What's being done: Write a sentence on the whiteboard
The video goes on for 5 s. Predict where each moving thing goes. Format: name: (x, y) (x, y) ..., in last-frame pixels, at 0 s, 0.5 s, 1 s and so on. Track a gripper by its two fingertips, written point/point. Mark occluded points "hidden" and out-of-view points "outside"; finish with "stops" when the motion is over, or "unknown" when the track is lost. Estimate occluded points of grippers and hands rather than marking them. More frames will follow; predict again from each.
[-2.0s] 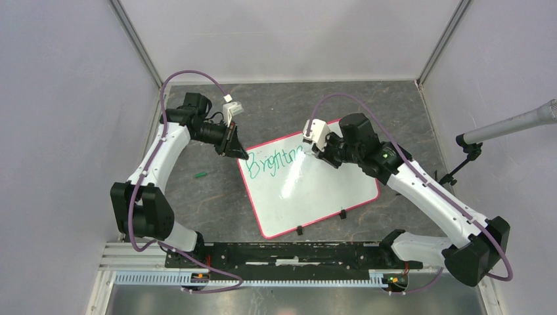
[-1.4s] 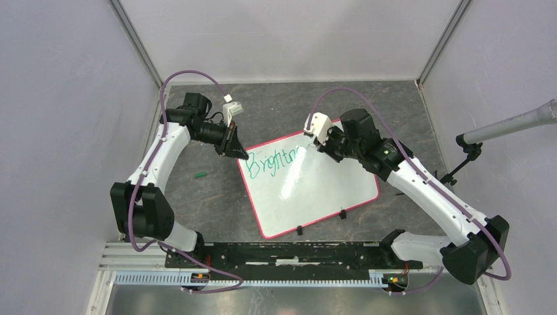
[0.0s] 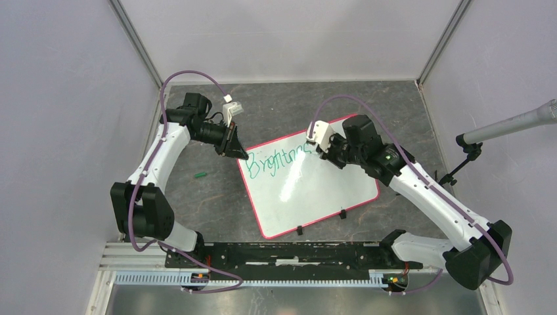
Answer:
white marker with green ink: (322, 156) (320, 155) (330, 148) (326, 146) (328, 148) (331, 152) (328, 158) (325, 155) (329, 152) (342, 146) (341, 149)
robot's right gripper: (322, 153)/(323, 152) (317, 154)/(318, 153) (327, 145)/(327, 144) (323, 142)/(324, 141) (324, 148)/(324, 147) (330, 148)/(330, 147) (326, 156)/(327, 155) (320, 153)/(320, 151) (325, 150)/(325, 149) (341, 144)/(342, 143) (340, 146)/(341, 145)

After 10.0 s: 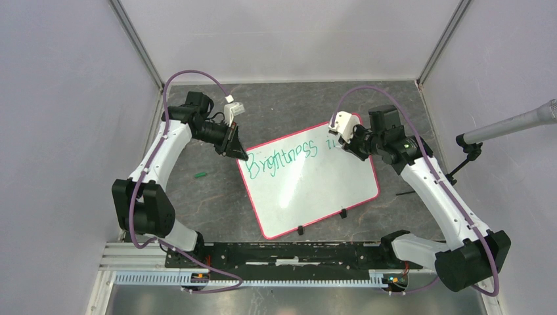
white marker with green ink: (346, 148) (346, 142) (347, 138) (348, 145) (341, 151) (310, 171) (292, 188) (286, 196) (280, 202) (275, 208) (272, 211)
robot's right gripper: (345, 147)/(346, 146) (344, 137)/(344, 136) (348, 134)/(349, 133) (350, 145)/(350, 144) (340, 145)/(340, 144) (310, 166)/(310, 165) (293, 185)/(293, 184) (288, 193)/(288, 192) (280, 199)/(280, 197) (277, 202)/(277, 200) (274, 203)/(274, 202)

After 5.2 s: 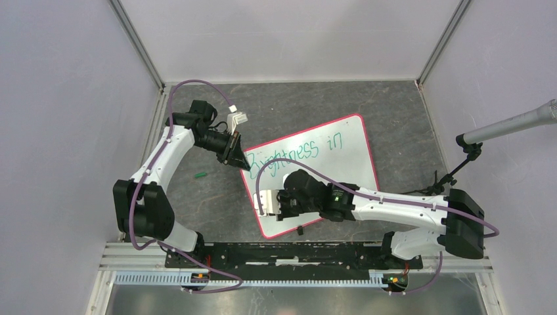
robot's right gripper: (272, 206)/(272, 205) (273, 205)/(273, 204) (277, 202)/(277, 201) (277, 201)/(277, 199) (273, 201)/(273, 200) (274, 207)/(274, 206) (279, 211)/(279, 209) (281, 205)/(280, 204) (278, 203)/(278, 201) (279, 202)/(279, 200) (283, 210)/(283, 208)

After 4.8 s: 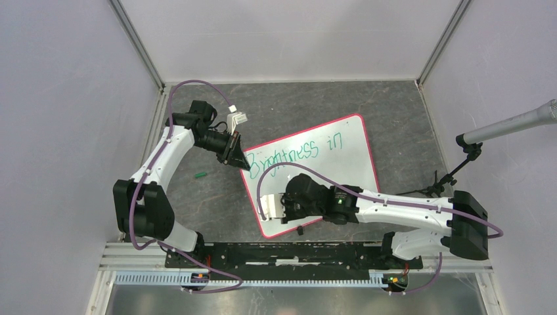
white marker with green ink: (275, 216) (276, 217) (280, 208) (280, 209) (280, 210) (282, 208) (281, 207) (279, 207) (282, 210) (284, 211) (284, 206)
robot's right gripper: (281, 206)/(280, 204) (283, 209)/(283, 207) (282, 199)/(282, 197) (285, 203)/(285, 201) (286, 203)/(286, 202) (289, 201)/(289, 199) (286, 199)/(286, 197) (285, 200)/(284, 199) (288, 206)/(288, 205) (292, 204)/(292, 203) (289, 197)/(289, 196)

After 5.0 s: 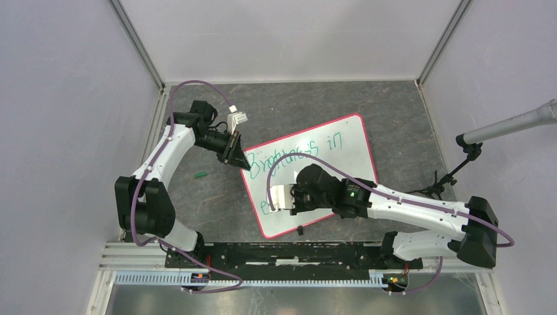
white marker with green ink: (284, 206) (283, 207) (287, 214) (286, 211) (286, 207) (287, 203) (292, 203) (289, 204) (290, 204) (292, 205) (293, 200)
robot's right gripper: (290, 198)/(289, 196) (289, 196)/(289, 194) (295, 206)/(295, 205) (295, 206)/(295, 205) (293, 200)/(293, 199) (294, 196)/(294, 195) (296, 195)/(296, 194) (296, 197)/(296, 196) (296, 196)/(296, 195) (299, 198)/(299, 197) (300, 193)/(300, 191)

